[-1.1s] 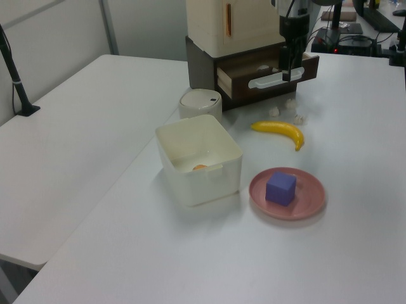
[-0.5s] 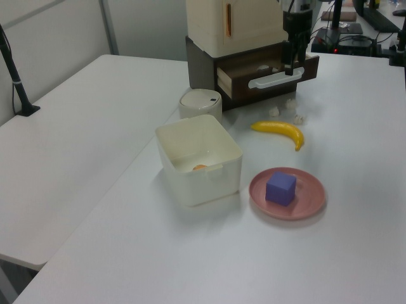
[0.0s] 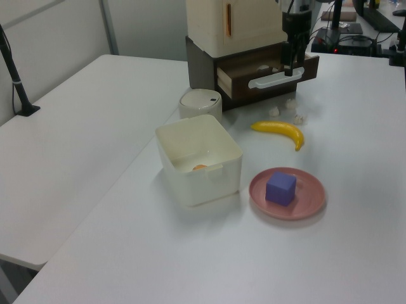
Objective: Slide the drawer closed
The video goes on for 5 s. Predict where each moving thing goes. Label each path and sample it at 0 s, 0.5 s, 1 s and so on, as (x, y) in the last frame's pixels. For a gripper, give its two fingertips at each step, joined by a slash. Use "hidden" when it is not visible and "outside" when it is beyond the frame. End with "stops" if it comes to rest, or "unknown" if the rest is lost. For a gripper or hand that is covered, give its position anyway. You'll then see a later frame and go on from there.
dark brown drawer with white handle: (268, 73) (268, 73) (268, 73) (268, 73) (268, 73) (267, 73) (262, 69) (256, 63) stops
gripper: (300, 62)/(289, 74) (302, 57)/(290, 69) (301, 58)/(290, 70) (299, 66)/(289, 76) (282, 88)/(282, 88) (272, 87)/(272, 87) (267, 79)/(267, 79) (260, 72)/(260, 72) (260, 71)/(260, 71) (260, 70)/(258, 71) (269, 82)/(261, 87)

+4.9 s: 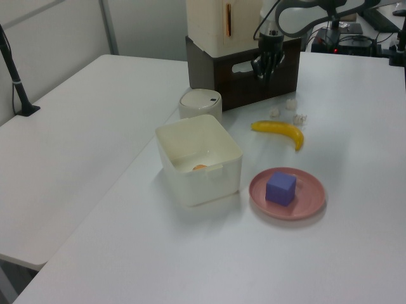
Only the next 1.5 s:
gripper: (267, 79)/(262, 81) (278, 82)/(266, 95) (281, 74)/(270, 87) (286, 65)/(275, 78)

